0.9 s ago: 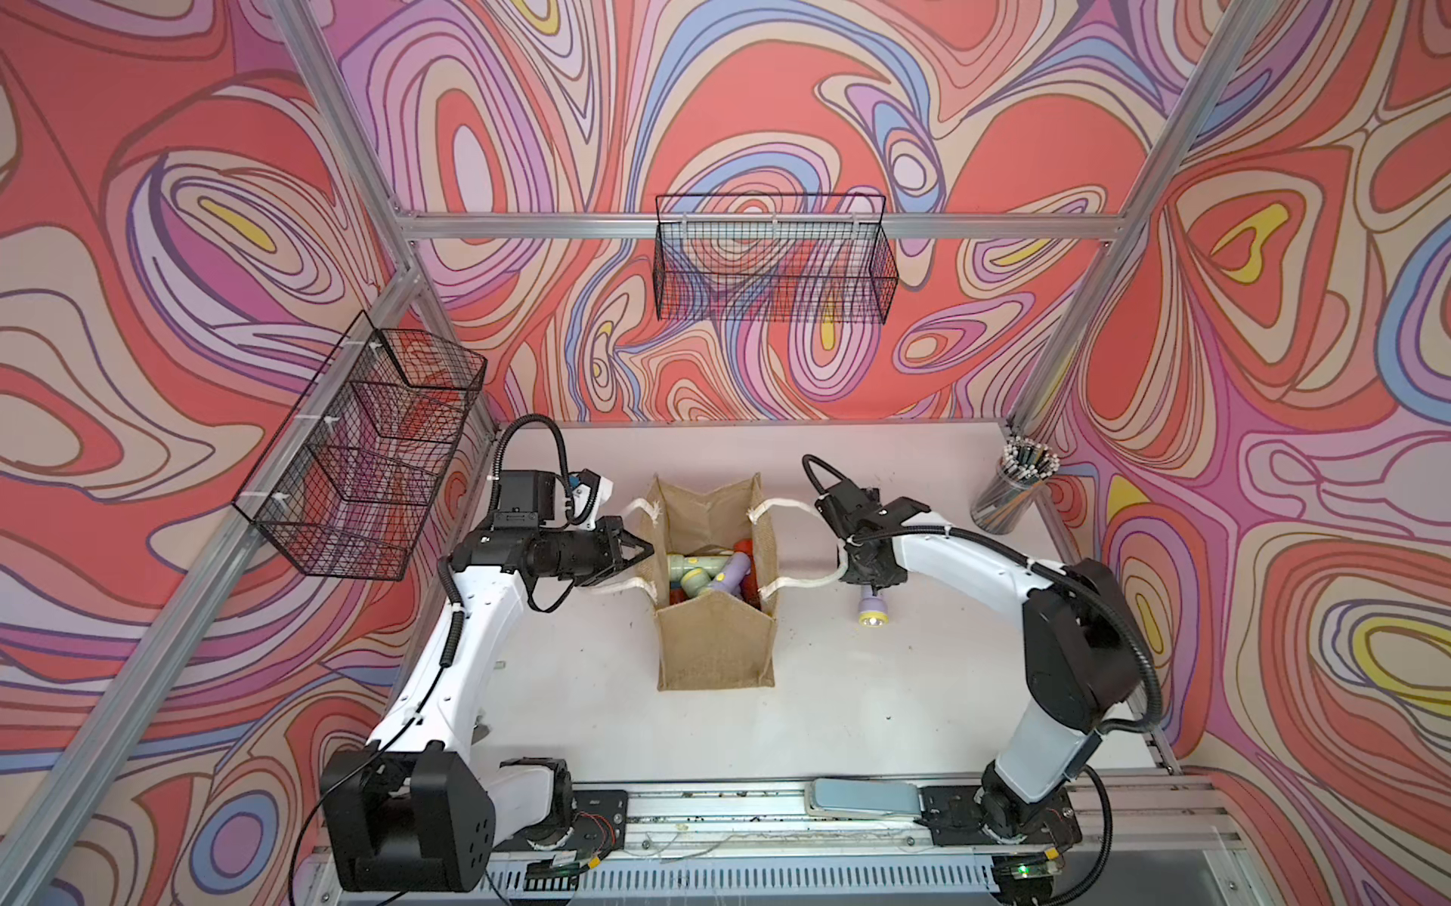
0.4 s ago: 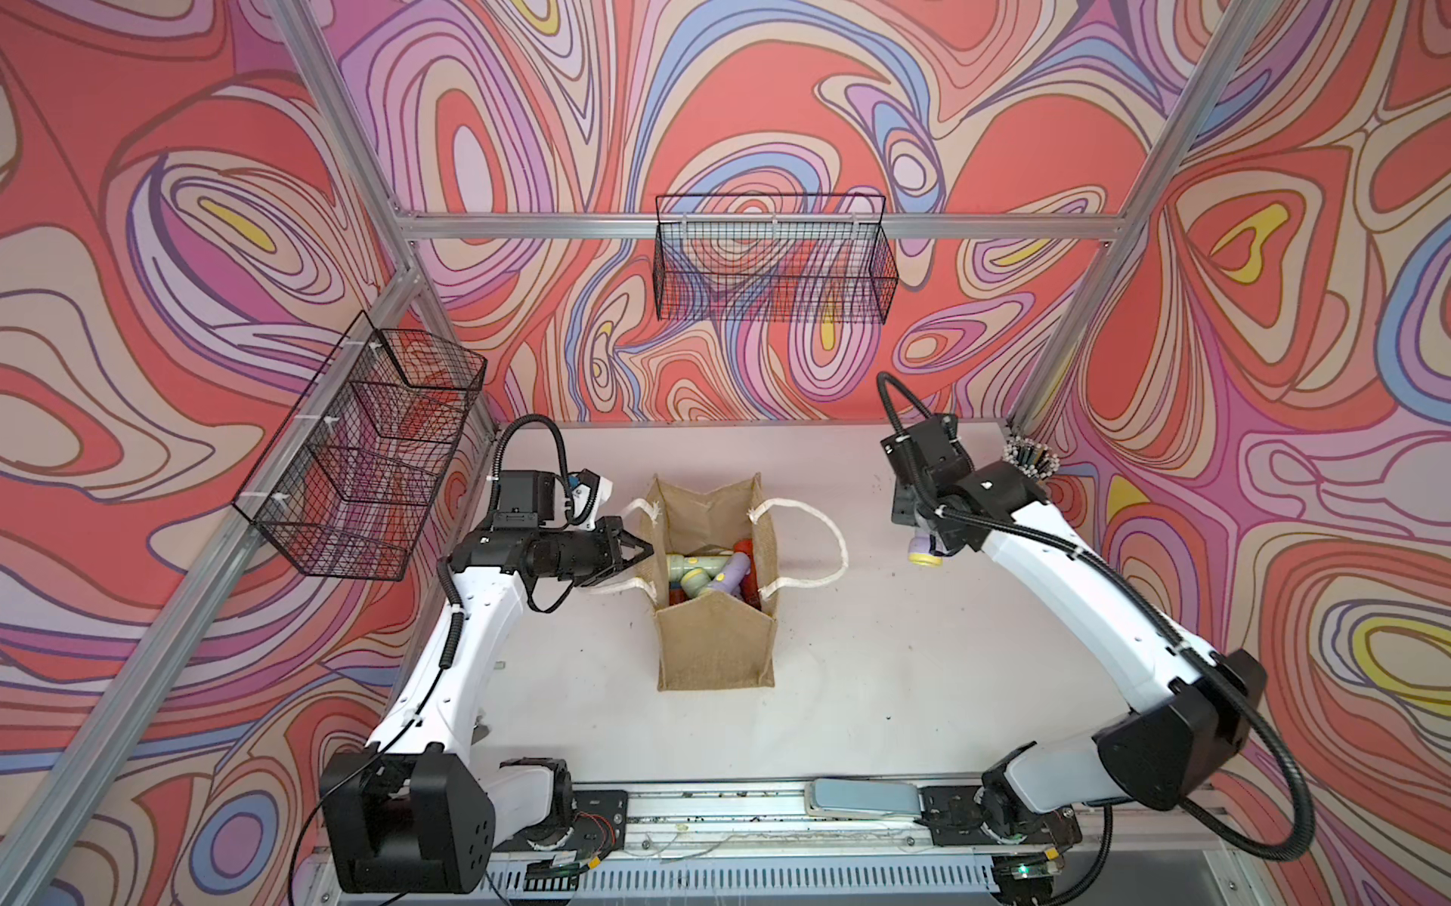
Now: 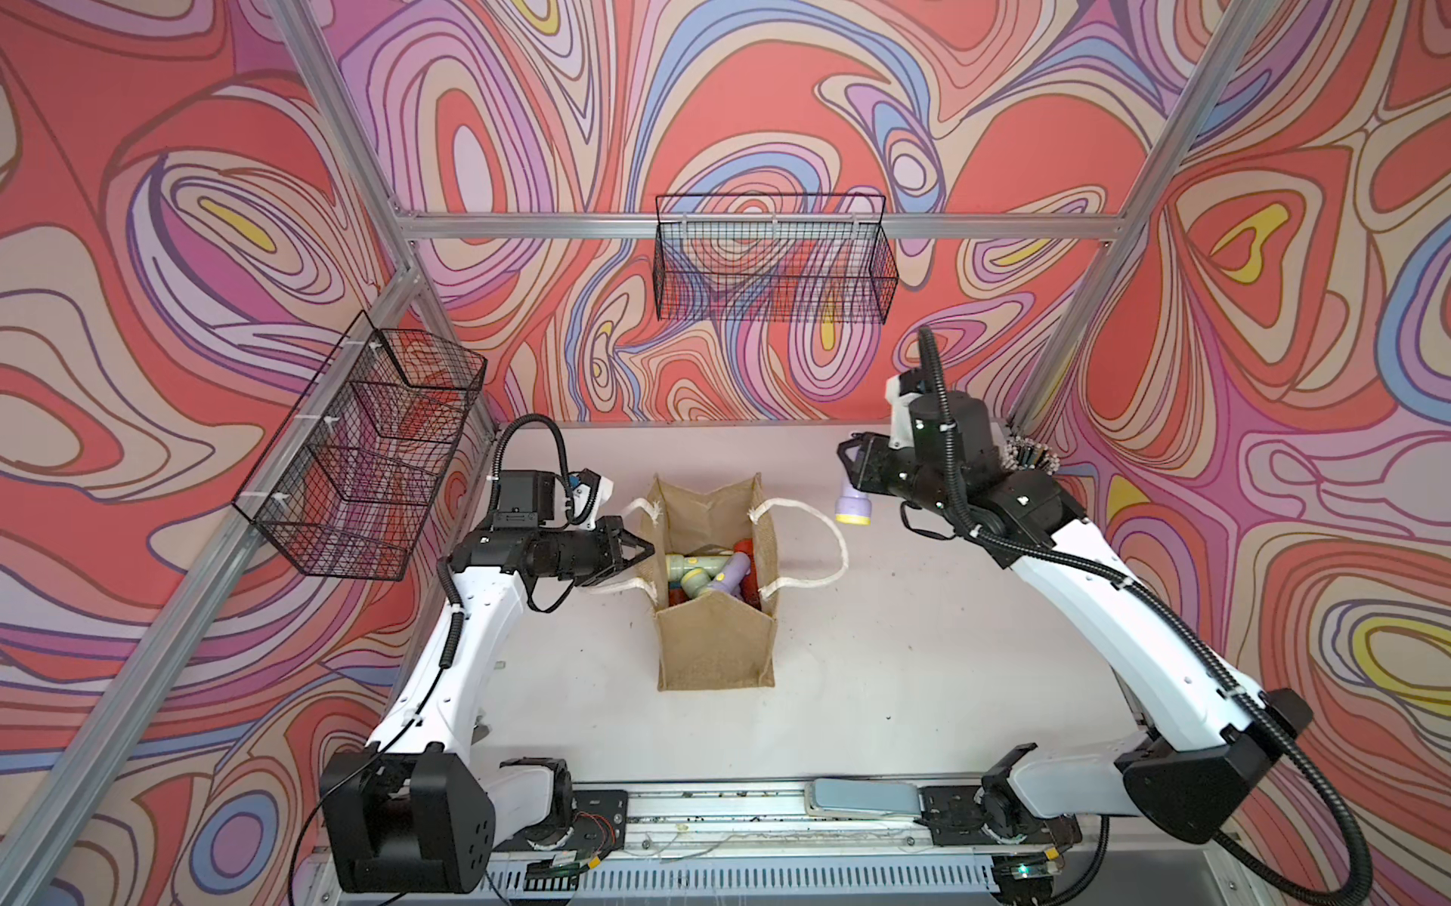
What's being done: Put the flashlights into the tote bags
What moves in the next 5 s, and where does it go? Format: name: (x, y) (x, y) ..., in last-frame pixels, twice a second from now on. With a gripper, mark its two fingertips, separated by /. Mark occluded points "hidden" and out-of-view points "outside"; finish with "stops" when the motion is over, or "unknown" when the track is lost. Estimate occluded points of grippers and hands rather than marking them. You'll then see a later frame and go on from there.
purple flashlight with yellow rim: (855, 498) (780, 540) (740, 576) (750, 580) (757, 575) stops
left gripper: (653, 546)/(651, 553) (653, 546)/(651, 553) (654, 546)/(652, 553) (655, 546)/(653, 553) (670, 531)/(668, 538) (649, 481)/(646, 491) (586, 520)/(591, 535) (575, 548)/(580, 567) (585, 556)/(593, 580) (600, 555)/(604, 583) (610, 553)/(610, 584)
right gripper: (846, 476)/(864, 482) (767, 525)/(789, 527) (725, 565)/(749, 565) (730, 576)/(752, 576) (718, 564)/(739, 564) (778, 448)/(783, 466) (897, 496)/(894, 516) (922, 529)/(918, 551) stops

